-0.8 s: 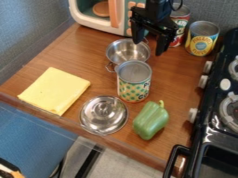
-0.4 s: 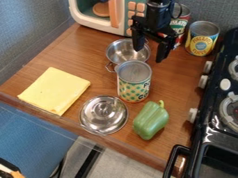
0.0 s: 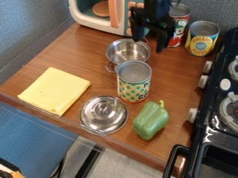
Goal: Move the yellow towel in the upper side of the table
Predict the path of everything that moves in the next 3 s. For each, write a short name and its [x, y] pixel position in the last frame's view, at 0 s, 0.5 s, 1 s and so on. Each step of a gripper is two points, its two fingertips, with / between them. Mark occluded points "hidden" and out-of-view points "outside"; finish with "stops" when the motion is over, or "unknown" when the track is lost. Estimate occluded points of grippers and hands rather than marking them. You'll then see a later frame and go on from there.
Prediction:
yellow towel: [54, 91] [54, 91] [54, 91] [54, 91] [54, 88] [60, 73] [76, 54]
black robot gripper: [136, 41]/[159, 52] [93, 47]/[116, 57] [49, 54]/[73, 62] [40, 76]/[61, 87] [39, 83]/[59, 93] [46, 72]/[65, 80] [63, 54]/[81, 60]

